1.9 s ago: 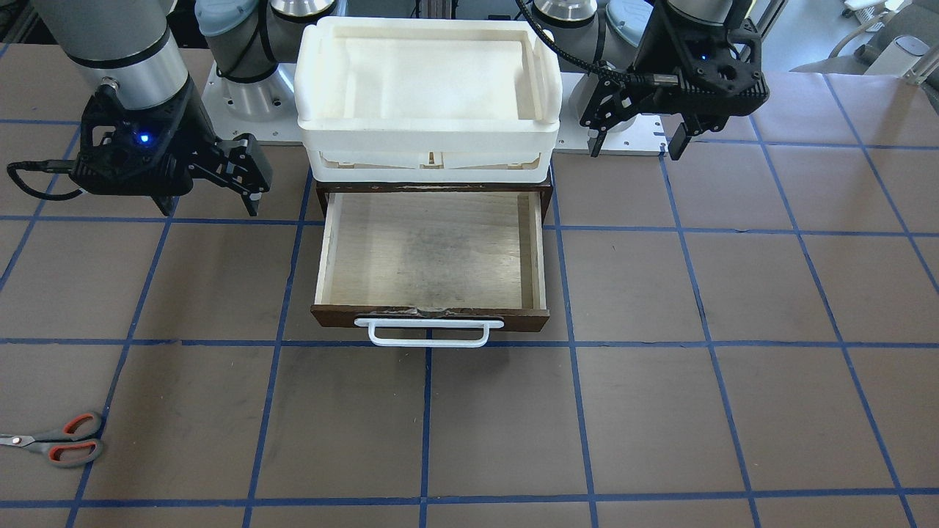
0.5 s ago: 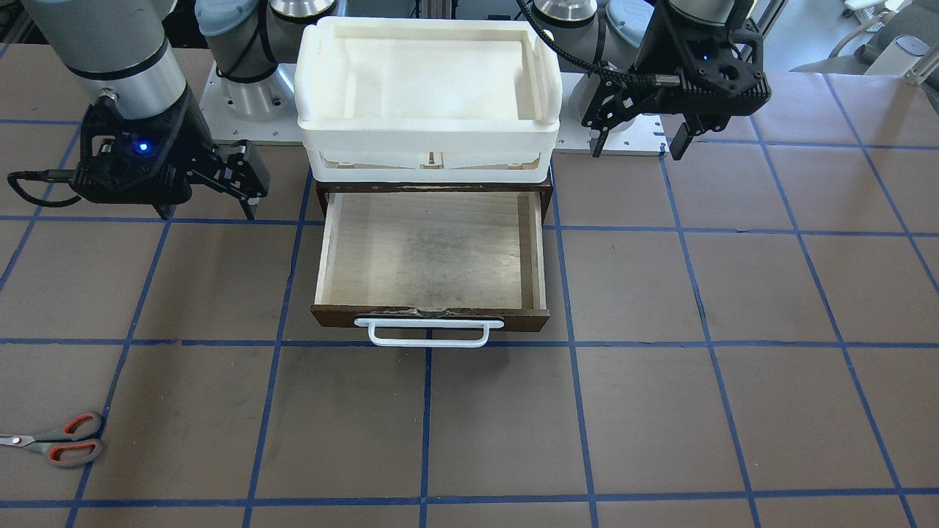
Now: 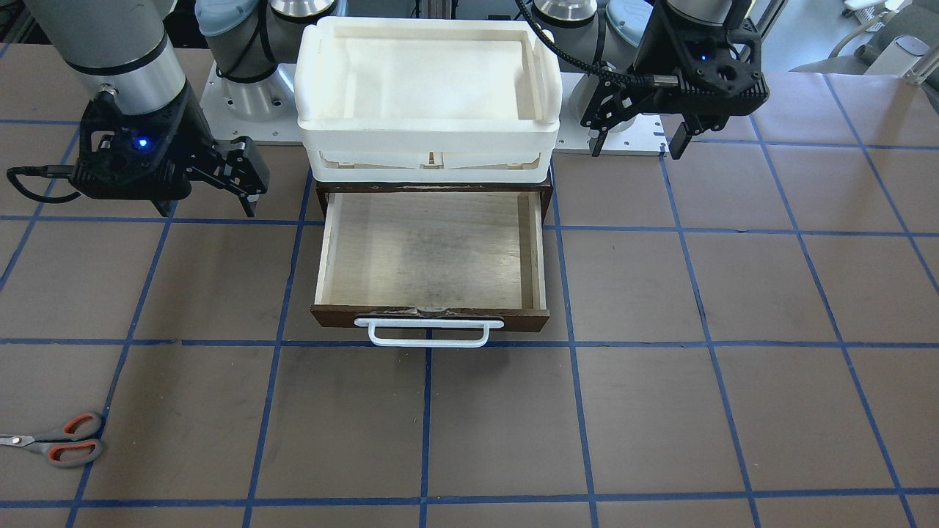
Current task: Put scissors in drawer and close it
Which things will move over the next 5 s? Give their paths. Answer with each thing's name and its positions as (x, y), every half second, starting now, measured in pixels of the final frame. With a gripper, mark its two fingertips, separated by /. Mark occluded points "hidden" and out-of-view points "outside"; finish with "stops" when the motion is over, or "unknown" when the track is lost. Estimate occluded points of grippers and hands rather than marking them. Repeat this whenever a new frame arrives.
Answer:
robot's right gripper: (247, 213)/(168, 213) (249, 213)/(171, 213) (258, 201)/(179, 205) (216, 218)/(138, 247) (106, 269)/(41, 319) (44, 326)/outside (37, 363)/(1, 424) (25, 389)/outside (22, 420)/outside (34, 420)/(7, 479) (41, 413)/(17, 470)

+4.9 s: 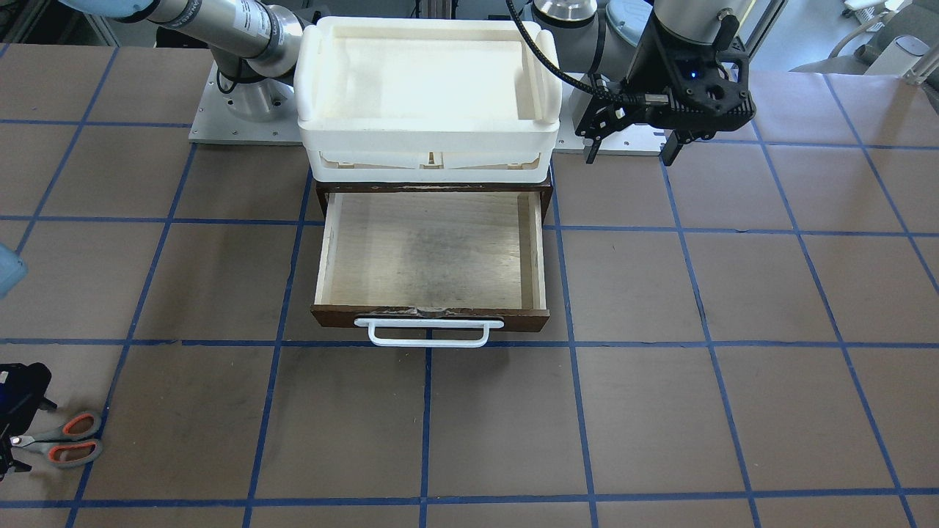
grey and orange scissors: (41, 440) (41, 436) (41, 432) (46, 416) (106, 380) (226, 333) (346, 286) (412, 264) (442, 261) (442, 272) (442, 279)
robot's left gripper: (661, 162)/(590, 160) (660, 161)/(589, 160) (659, 162)/(589, 160) (660, 161)/(589, 160) (661, 161)/(590, 160) (662, 161)/(591, 160) (662, 161)/(591, 160) (661, 161)/(590, 160) (661, 161)/(590, 160) (663, 159)/(592, 158) (680, 161)/(607, 157)
robot's right gripper: (41, 413)/(16, 471) (40, 417)/(18, 468) (34, 427)/(26, 447) (27, 414)/(18, 435) (68, 380)/(62, 402) (182, 325)/(177, 348) (333, 279)/(329, 300) (418, 247)/(416, 266) (434, 250)/(431, 268) (435, 254)/(432, 275) (432, 236)/(411, 288)

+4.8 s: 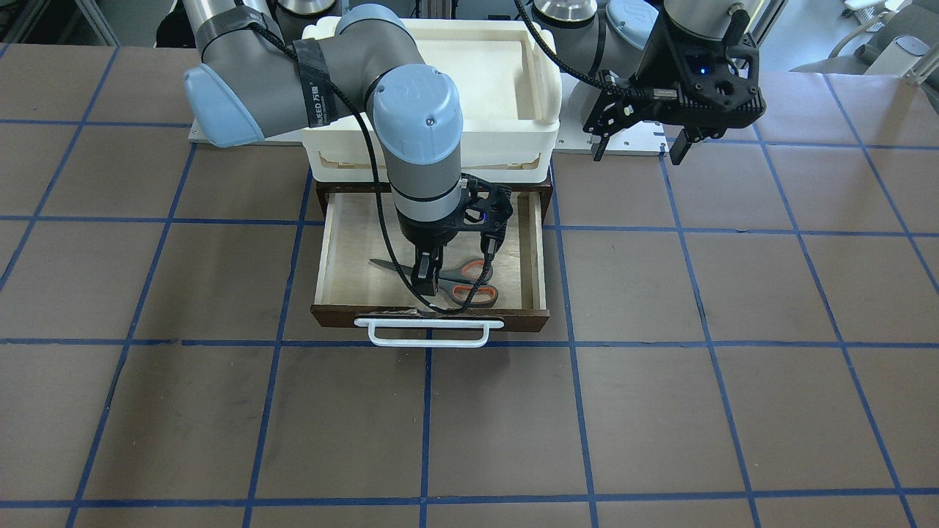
grey and orange scissors: (442, 279) (442, 279) (442, 279) (442, 279) (442, 279) (442, 279) (442, 276) (442, 268) (443, 260) (443, 243) (443, 223)
wooden drawer with white handle: (431, 260) (431, 260) (431, 260) (431, 260) (431, 260) (431, 260) (432, 258) (433, 250) (434, 243) (435, 228) (436, 210)
robot's left gripper: (670, 160)/(598, 157) (684, 172)/(613, 169) (626, 247)/(556, 248) (533, 311)/(466, 318) (491, 368)/(425, 375) (468, 382)/(406, 387) (461, 383)/(401, 388) (456, 372)/(397, 375) (445, 349)/(387, 352) (444, 324)/(386, 326) (452, 297)/(395, 299)
robot's right gripper: (436, 247)/(428, 285) (413, 231)/(365, 275) (367, 228)/(296, 242) (285, 235)/(209, 235) (264, 231)/(187, 229) stops

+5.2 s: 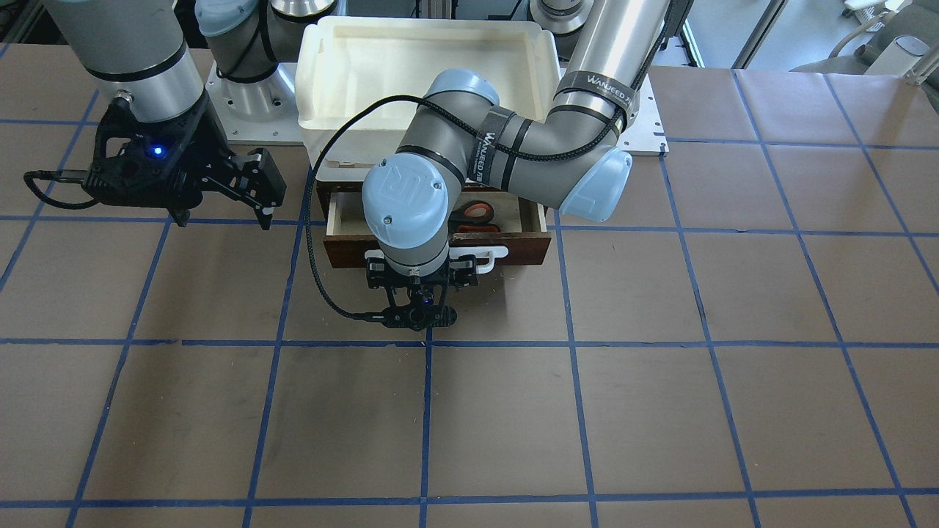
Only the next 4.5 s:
wooden drawer with white handle: (436, 204) (436, 184) (435, 177) stops
robot's left gripper: (456, 286)/(399, 288) (467, 257)/(412, 260) (466, 239)/(412, 242) (464, 238)/(409, 240) (477, 261)/(413, 263) (503, 226)/(431, 224) (539, 170)/(469, 170) (629, 152)/(559, 153) (660, 163)/(589, 166) (653, 165)/(580, 165)

